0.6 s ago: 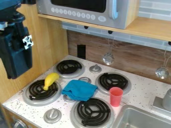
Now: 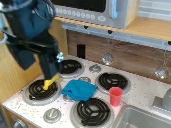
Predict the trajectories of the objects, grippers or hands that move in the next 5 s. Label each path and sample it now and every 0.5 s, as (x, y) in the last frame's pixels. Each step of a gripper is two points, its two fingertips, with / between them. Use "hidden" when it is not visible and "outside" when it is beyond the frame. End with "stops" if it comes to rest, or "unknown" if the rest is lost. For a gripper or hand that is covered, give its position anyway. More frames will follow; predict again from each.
red plastic cup: (116, 97) (116, 97) (116, 97) (116, 97) (116, 97) (116, 97) (116, 95) (115, 92) (114, 88) (95, 80) (60, 86)
black robot gripper: (25, 70)/(49, 80) (52, 75)/(73, 82) (79, 80)/(98, 85) (87, 83)/(106, 88) (93, 86)/(110, 91) (97, 89)/(114, 94) (101, 89)/(116, 93) (105, 87)/(114, 89) (108, 85)/(111, 86) (86, 80)/(89, 79) (50, 86)/(54, 85)

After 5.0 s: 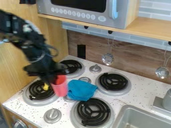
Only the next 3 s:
red plastic cup: (60, 86) (48, 88) (37, 90) (34, 94) (36, 98) (38, 102) (40, 104)
black robot gripper: (50, 86)/(54, 85) (39, 88)/(43, 87) (28, 91)/(32, 89) (25, 94)/(29, 92) (27, 98)/(31, 96) (29, 102)/(33, 100) (31, 104)/(35, 103)

